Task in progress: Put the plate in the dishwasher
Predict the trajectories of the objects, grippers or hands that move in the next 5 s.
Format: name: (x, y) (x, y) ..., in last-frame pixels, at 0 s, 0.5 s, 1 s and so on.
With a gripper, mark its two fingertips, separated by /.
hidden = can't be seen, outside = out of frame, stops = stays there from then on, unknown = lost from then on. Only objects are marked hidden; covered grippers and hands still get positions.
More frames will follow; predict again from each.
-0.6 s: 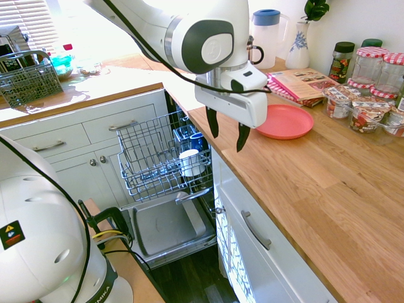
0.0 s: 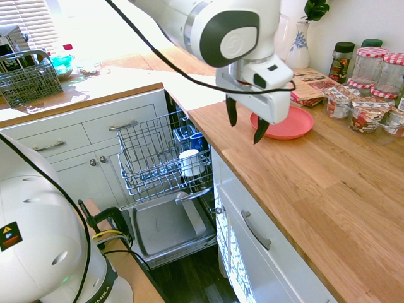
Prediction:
red plastic plate: (282, 121) (281, 120) (279, 119) (276, 117) (271, 114) (260, 98) (224, 99) (176, 109) (155, 123) (152, 135) (148, 145)
robot gripper: (233, 126)/(254, 143) (251, 122)/(269, 139) (269, 119)/(283, 135) (281, 118)/(291, 132) (281, 125)/(285, 131) (276, 107)/(278, 110) (239, 100)/(240, 103) (187, 100)/(185, 102) (160, 107)/(157, 108) (153, 117)/(150, 119) (148, 128)/(144, 129)

